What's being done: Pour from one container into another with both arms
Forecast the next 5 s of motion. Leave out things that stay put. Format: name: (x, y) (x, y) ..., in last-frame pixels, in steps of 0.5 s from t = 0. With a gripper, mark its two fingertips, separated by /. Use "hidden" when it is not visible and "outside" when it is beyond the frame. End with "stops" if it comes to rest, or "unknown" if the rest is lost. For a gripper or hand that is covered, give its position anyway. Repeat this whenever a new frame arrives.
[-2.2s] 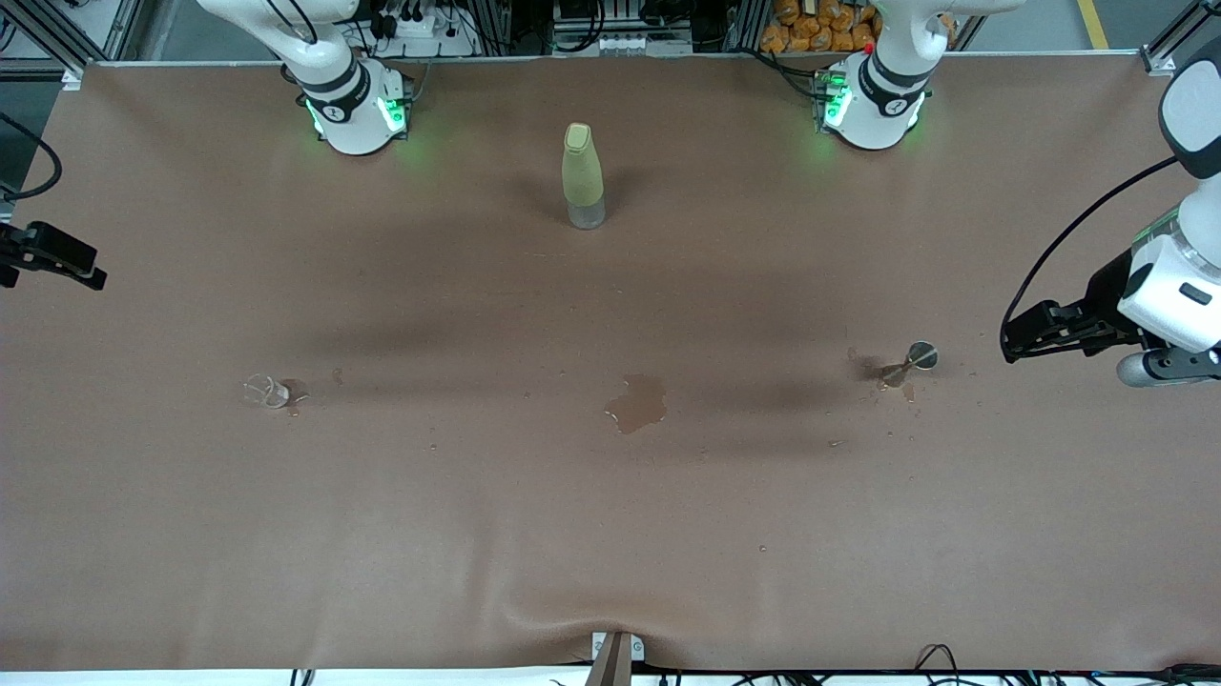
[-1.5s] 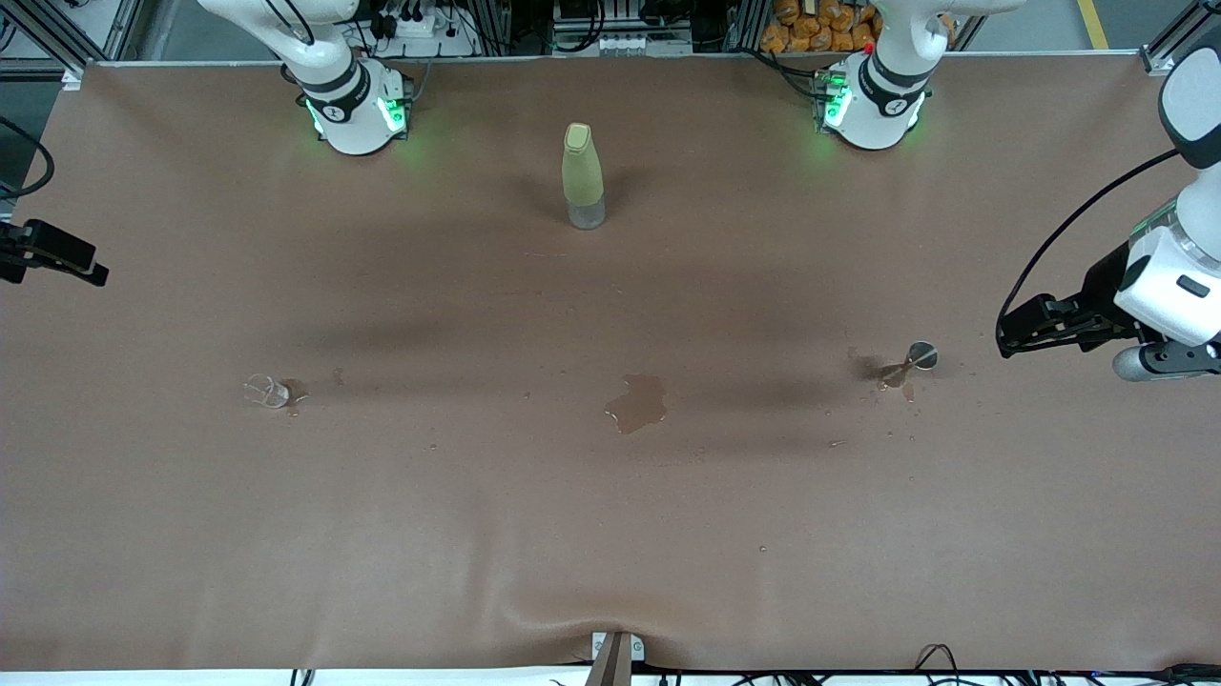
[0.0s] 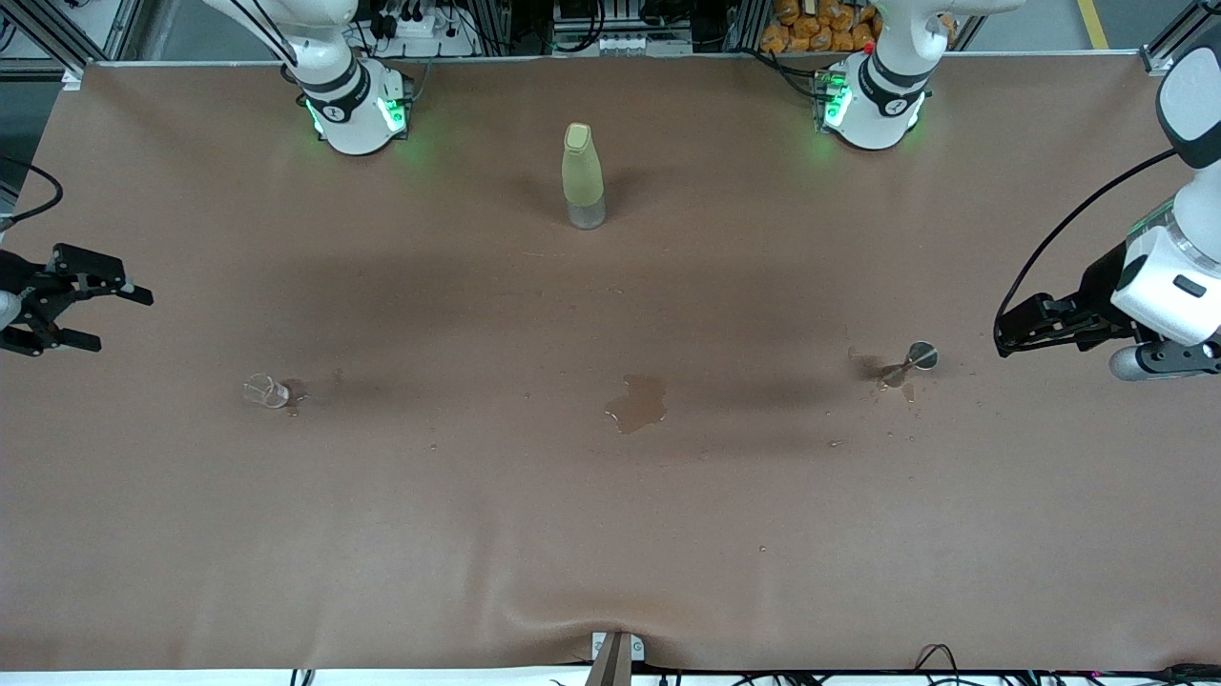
small clear glass: (267, 391) (267, 391) (267, 391) (267, 391) (267, 391) (267, 391) (267, 391) (267, 395) (267, 400) (286, 407) (314, 414)
robot's left gripper: (998, 352)/(1071, 347) (997, 352)/(1069, 347) (1001, 347)/(1076, 352) (1021, 338)/(1091, 370) (1028, 346)/(1078, 399) (1004, 353)/(1025, 419) (979, 350)/(983, 411) (954, 345)/(950, 399) (937, 344)/(930, 394) (925, 341)/(918, 390) (908, 343)/(901, 389)
robot's right gripper: (102, 343)/(150, 300) (130, 373)/(163, 316) (179, 408)/(199, 351) (223, 400)/(236, 347) (245, 404)/(258, 354) (254, 414)/(268, 365) (263, 418)/(277, 370) (271, 409)/(279, 382) (266, 412)/(274, 386) (285, 425)/(291, 397) (312, 437)/(318, 408)

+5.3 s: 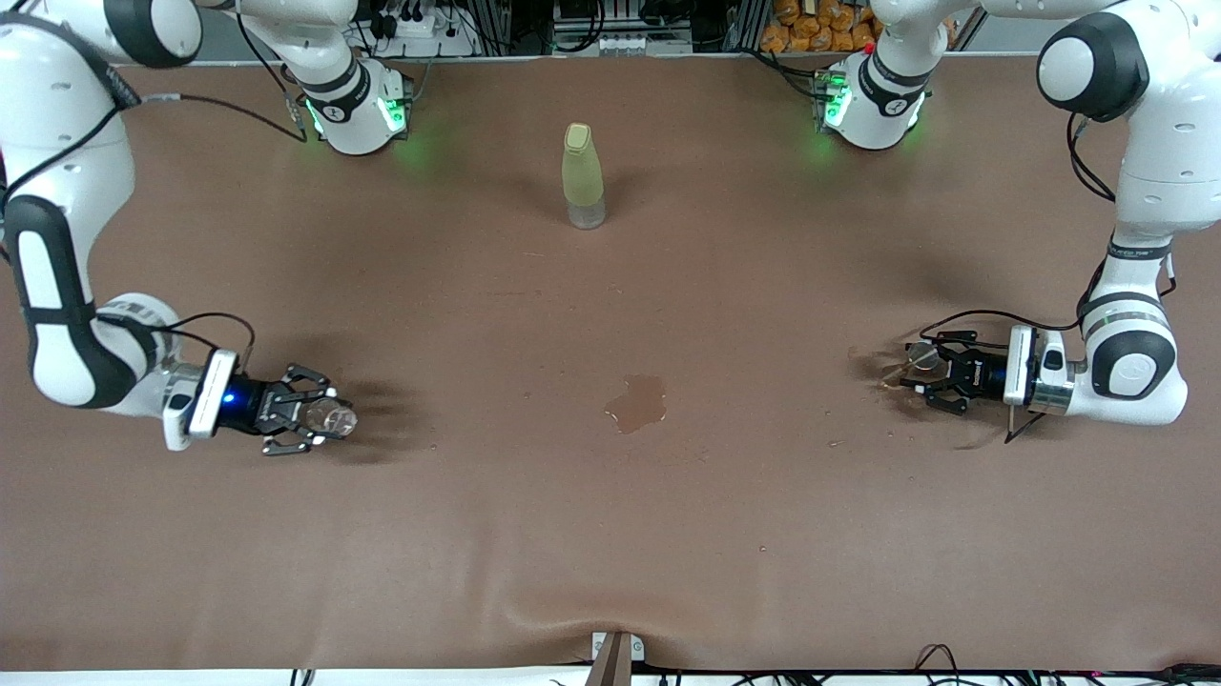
small clear glass: (334, 419) (396, 406) (427, 391) (419, 378) (408, 365) (421, 348) (487, 327) (502, 333) (525, 334) (537, 330) (545, 326)
metal jigger: (910, 364) (910, 366) (896, 377) (847, 399) (786, 422) (689, 414) (592, 389) (570, 378) (555, 373) stops
robot's left gripper: (903, 349)/(898, 383) (896, 357)/(893, 375) (889, 375)/(887, 386) (827, 399)/(826, 411) (779, 428)/(780, 441) (664, 418)/(664, 431) (575, 387)/(575, 400) (556, 380)/(556, 393) (543, 377)/(543, 390) stops
robot's right gripper: (342, 437)/(350, 407) (407, 428)/(416, 399) (443, 408)/(453, 379) (430, 399)/(442, 370) (414, 385)/(427, 356) (437, 372)/(454, 343) (500, 349)/(517, 320) (514, 357)/(530, 327) (535, 360)/(550, 330) (550, 350)/(564, 321) (555, 345)/(570, 320)

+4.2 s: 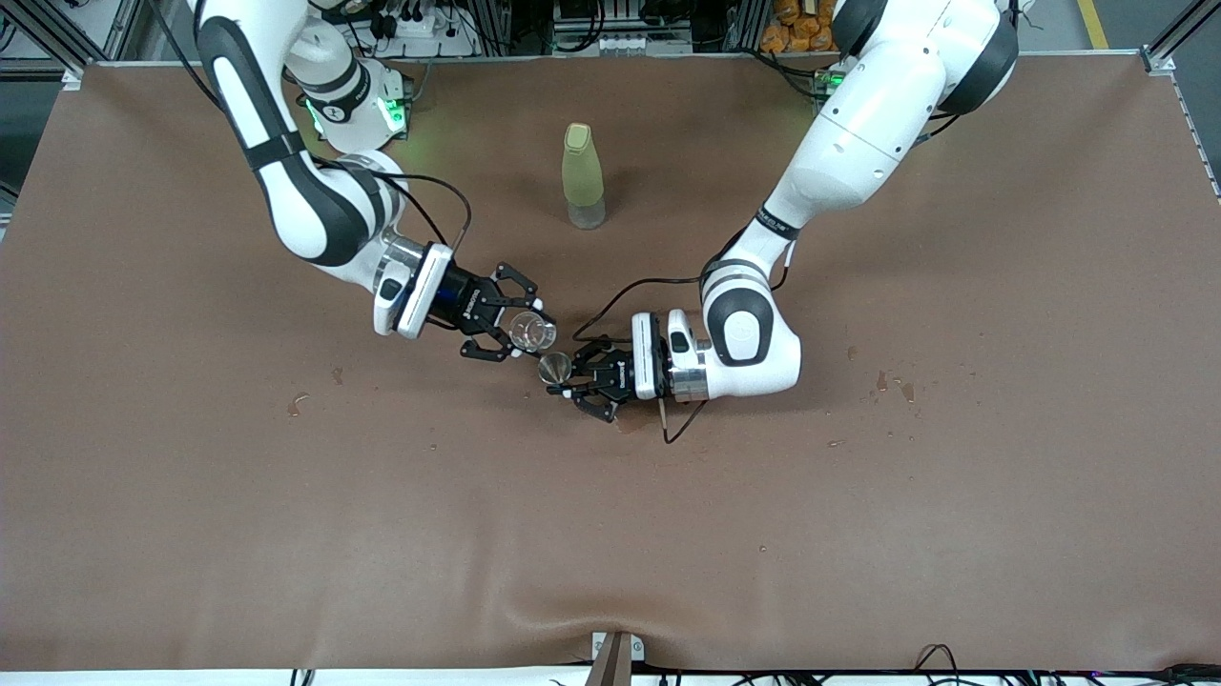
small clear glass: (532, 332) (541, 328) (546, 326) (547, 325) (550, 324) (560, 318) (561, 320) (561, 320) (561, 325) (561, 331) (558, 335)
robot's right gripper: (544, 354)/(558, 324) (552, 349)/(566, 321) (557, 344)/(572, 320) (557, 340)/(573, 318) (560, 340)/(575, 318) (568, 334)/(581, 316) (570, 333)/(583, 320) (572, 333)/(583, 323) (571, 339)/(581, 331) (570, 343)/(579, 337) (567, 345)/(574, 343)

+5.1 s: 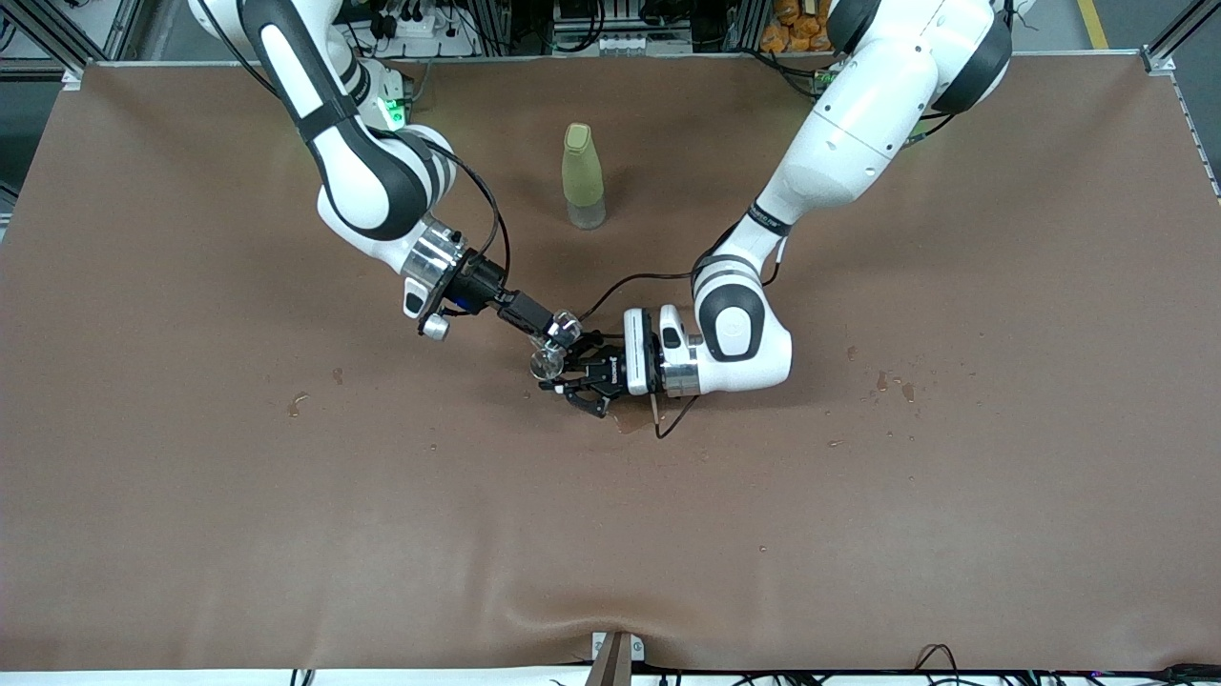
small clear glass: (557, 335) (553, 343) (555, 343) (555, 343) (548, 350) (484, 379) (375, 411) (288, 417) (252, 402) (263, 388) (269, 384)
metal jigger: (547, 370) (547, 370) (547, 370) (547, 370) (550, 371) (577, 394) (668, 410) (783, 407) (881, 387) (913, 373) (913, 370)
robot's left gripper: (535, 373)/(535, 386) (536, 373)/(535, 386) (536, 373)/(535, 386) (536, 373)/(536, 386) (536, 374)/(536, 386) (558, 396)/(559, 409) (641, 414)/(641, 427) (767, 403)/(766, 415) (867, 381)/(867, 393) (899, 365)/(898, 377) (893, 361)/(893, 373)
robot's right gripper: (567, 345)/(574, 344) (560, 352)/(564, 355) (566, 349)/(567, 355) (572, 345)/(570, 354) (561, 353)/(558, 362) (499, 393)/(504, 387) (385, 438)/(404, 419) (282, 434)/(300, 414) (258, 421)/(269, 395) (278, 399)/(285, 374) (280, 401)/(285, 376)

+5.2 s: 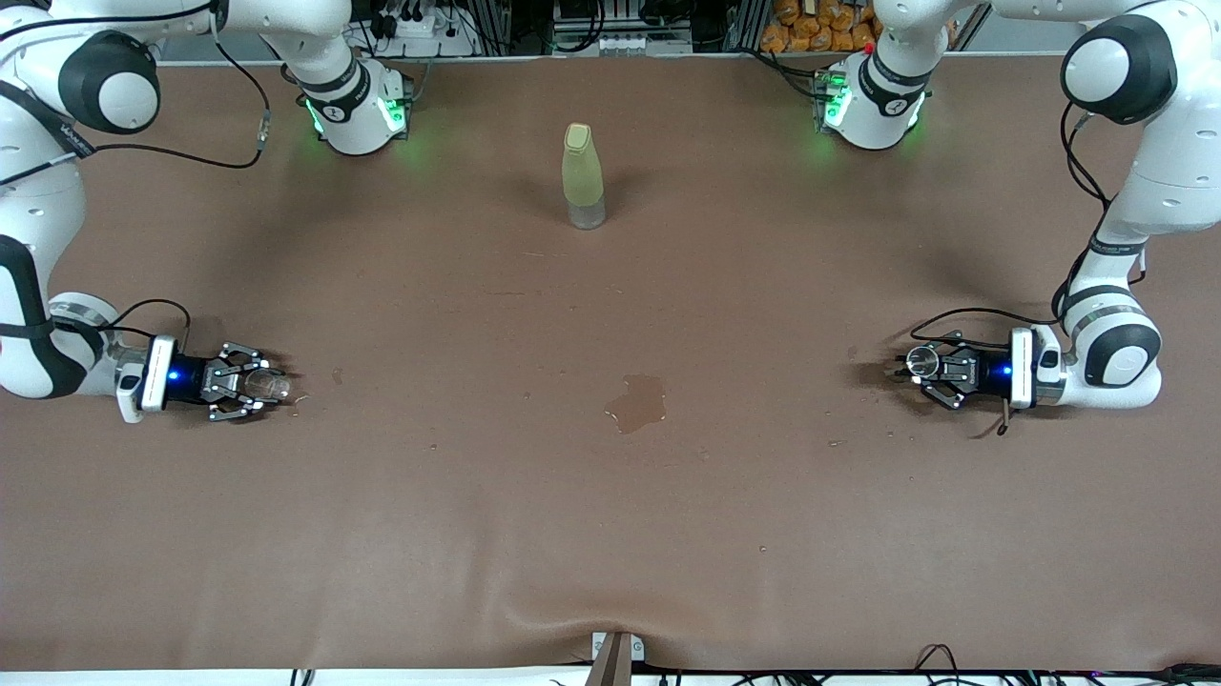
robot's left gripper: (894, 361)/(893, 374) (894, 357)/(893, 379) (896, 357)/(895, 379) (905, 342)/(902, 390) (965, 339)/(966, 390) (1071, 344)/(1082, 398) (1082, 363)/(1115, 405) (1016, 384)/(1071, 407) (984, 395)/(1052, 395) (1023, 394)/(1093, 389) (1033, 394)/(1105, 388)
robot's right gripper: (277, 400)/(282, 375) (263, 408)/(271, 360) (233, 411)/(242, 360) (172, 415)/(176, 359) (151, 399)/(160, 339) (99, 355)/(145, 306) (38, 294)/(112, 285) (57, 290)/(125, 290) (87, 268)/(154, 268) (74, 273)/(145, 271) (68, 276)/(141, 274)

